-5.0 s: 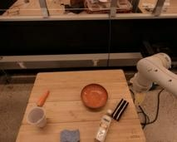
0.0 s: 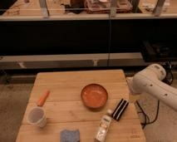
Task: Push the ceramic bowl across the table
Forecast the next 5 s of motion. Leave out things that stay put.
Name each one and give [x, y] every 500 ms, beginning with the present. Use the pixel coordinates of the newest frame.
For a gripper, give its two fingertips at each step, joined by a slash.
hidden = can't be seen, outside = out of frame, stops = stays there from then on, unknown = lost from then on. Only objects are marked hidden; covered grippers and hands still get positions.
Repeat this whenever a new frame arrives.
robot's right gripper: [130, 100]/[128, 79] [130, 99]/[127, 79] [130, 98]/[127, 78] [129, 98]/[127, 78] [128, 95]/[127, 79] [127, 94]/[126, 80] [126, 94]/[125, 80] [126, 94]/[124, 80] [124, 93]/[123, 82] [123, 92]/[122, 84] [122, 92]/[121, 85]

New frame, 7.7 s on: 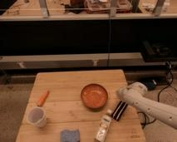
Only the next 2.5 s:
robot's right gripper: [118, 94]/[117, 92] [117, 95]/[116, 92] [117, 95]/[116, 93] [116, 94]/[115, 92] [113, 94]/[112, 92] [109, 94]/[108, 91]

